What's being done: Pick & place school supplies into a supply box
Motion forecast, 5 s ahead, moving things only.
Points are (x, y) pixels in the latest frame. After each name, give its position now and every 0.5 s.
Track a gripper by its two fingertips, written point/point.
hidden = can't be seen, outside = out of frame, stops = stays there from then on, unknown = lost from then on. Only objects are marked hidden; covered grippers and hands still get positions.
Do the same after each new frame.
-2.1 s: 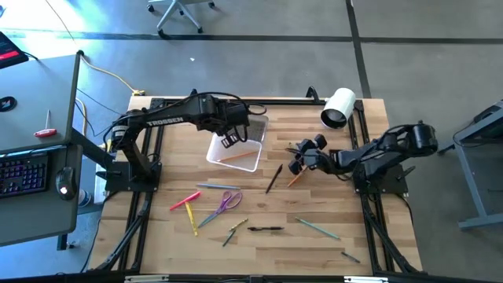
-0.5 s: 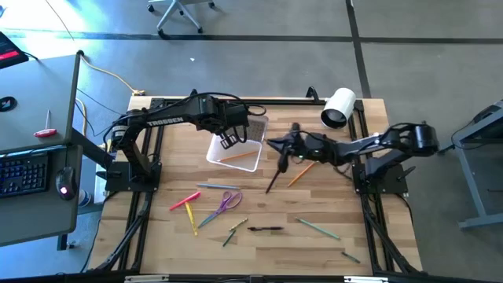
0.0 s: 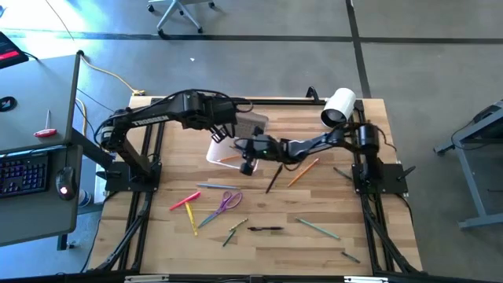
black pen: (274, 178) (274, 178) (274, 178) (274, 178) (274, 178) (274, 178) hidden hidden (242, 152) stops
robot's left gripper: (209, 115)/(210, 116) (209, 116)/(210, 117) (209, 118)/(210, 119) (210, 118)/(211, 120) (210, 121)/(212, 122) (211, 122)/(212, 123) stops
robot's right gripper: (234, 149)/(234, 148) (235, 148)/(235, 145) (260, 166)/(258, 160) (273, 178)/(270, 174) (274, 181)/(271, 177) (274, 185)/(271, 181) (277, 181)/(276, 180) (240, 162)/(240, 162) (240, 154)/(240, 153) (241, 150)/(241, 145) (281, 174)/(278, 168)

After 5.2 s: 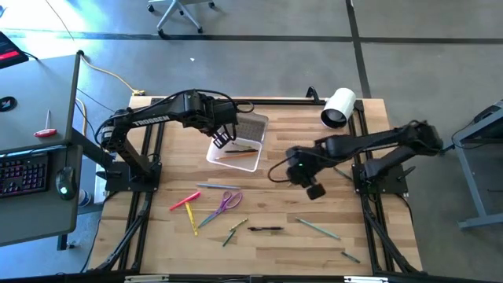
orange pencil: (303, 173) (303, 173) (303, 173) hidden hidden (289, 189) (289, 188) (282, 178) (261, 162) (240, 156) hidden
robot's right gripper: (294, 185)/(291, 179) (300, 183)/(298, 178) (299, 182)/(296, 177) (292, 184)/(291, 183) (275, 173)/(274, 173) (296, 187)/(293, 181) (298, 183)/(297, 182) (289, 184)/(289, 184) (254, 154)/(254, 154) (241, 153)/(241, 153) (246, 152)/(245, 151)

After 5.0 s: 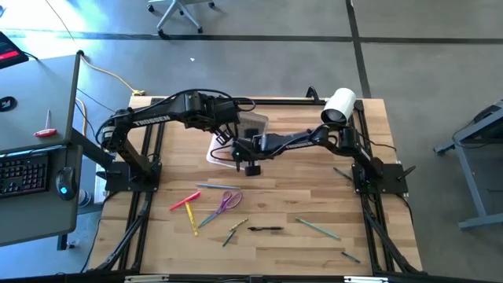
short gray pencil: (343, 174) (343, 174) (343, 174) hidden hidden (343, 174) (342, 174) (321, 168) hidden hidden hidden
robot's left gripper: (214, 120)/(215, 121) (214, 120)/(215, 121) (215, 120)/(216, 121) (219, 119)/(221, 120) (221, 118)/(222, 120) (221, 120)/(223, 122) (221, 120)/(223, 122) (221, 119)/(222, 120) (220, 118)/(221, 120) (209, 117)/(210, 118) (204, 108)/(205, 110)
robot's right gripper: (246, 152)/(245, 151) (258, 153)/(258, 149) (318, 167)/(319, 164) (328, 186)/(329, 183) (328, 175)/(329, 171) (335, 173)/(338, 168) (332, 174)/(333, 173) (312, 166)/(312, 166) (256, 150)/(256, 150) (234, 153)/(234, 153) (235, 155)/(235, 155)

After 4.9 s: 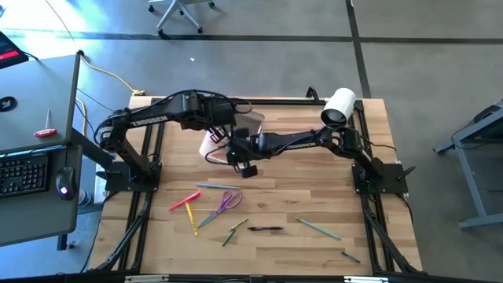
robot's left gripper: (207, 114)/(208, 116) (195, 98)/(197, 100) (198, 105)/(200, 106) (198, 104)/(200, 105) (198, 103)/(199, 104) (198, 103)/(199, 104) (199, 107)/(201, 108) (199, 107)/(201, 109) (199, 107)/(201, 109) (198, 105)/(200, 107) (194, 95)/(196, 97)
robot's right gripper: (237, 154)/(237, 154) (228, 164)/(228, 164) (233, 155)/(232, 152) (271, 171)/(270, 166) (301, 189)/(300, 184) (310, 220)/(311, 214) (312, 225)/(313, 220) (310, 225)/(311, 220) (308, 217)/(308, 216) (269, 170)/(269, 169) (241, 146)/(241, 146)

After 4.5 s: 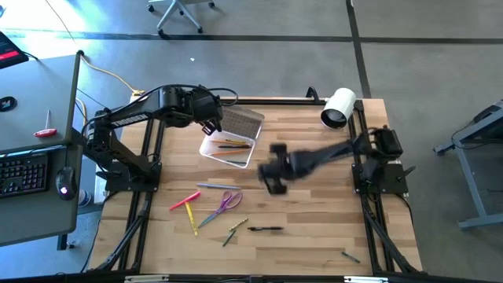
robot's left gripper: (198, 105)/(200, 107) (194, 95)/(196, 97) (195, 98)/(197, 99) (195, 98)/(197, 99) (197, 102)/(198, 103) (197, 103)/(199, 104) (197, 103)/(199, 105) (198, 105)/(200, 106) stops
robot's right gripper: (269, 170)/(269, 169) (241, 146)/(241, 146) (223, 146)/(223, 146) (224, 150)/(224, 150) (223, 147)/(222, 144) (247, 150)/(246, 144) (287, 168)/(288, 161) (340, 221)/(342, 215) (349, 250)/(352, 244) (349, 263)/(351, 257) (347, 259)/(350, 254)

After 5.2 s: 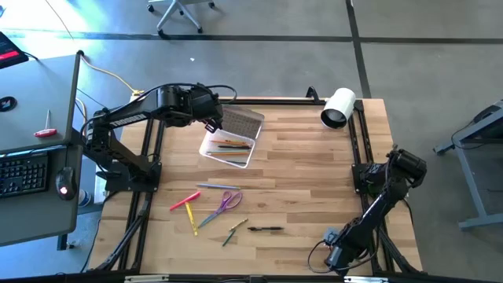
short dark green pencil: (351, 257) hidden hidden hidden hidden hidden (234, 143) stops
robot's left gripper: (201, 104)/(203, 106) (201, 104)/(203, 105) (201, 104)/(203, 106) (195, 97)/(197, 98) (200, 110)/(202, 112) (202, 130)/(203, 132) (180, 153)/(181, 154) (209, 178)/(209, 180) (225, 178)/(226, 183) (234, 183)/(234, 192) (235, 187)/(235, 188)
robot's right gripper: (348, 257)/(349, 255) (323, 238)/(323, 238) (273, 171)/(273, 171) (234, 140)/(234, 140) (235, 149)/(235, 148) (237, 149)/(237, 143) (263, 140)/(263, 136) (268, 122)/(268, 119) (270, 123)/(270, 120) stops

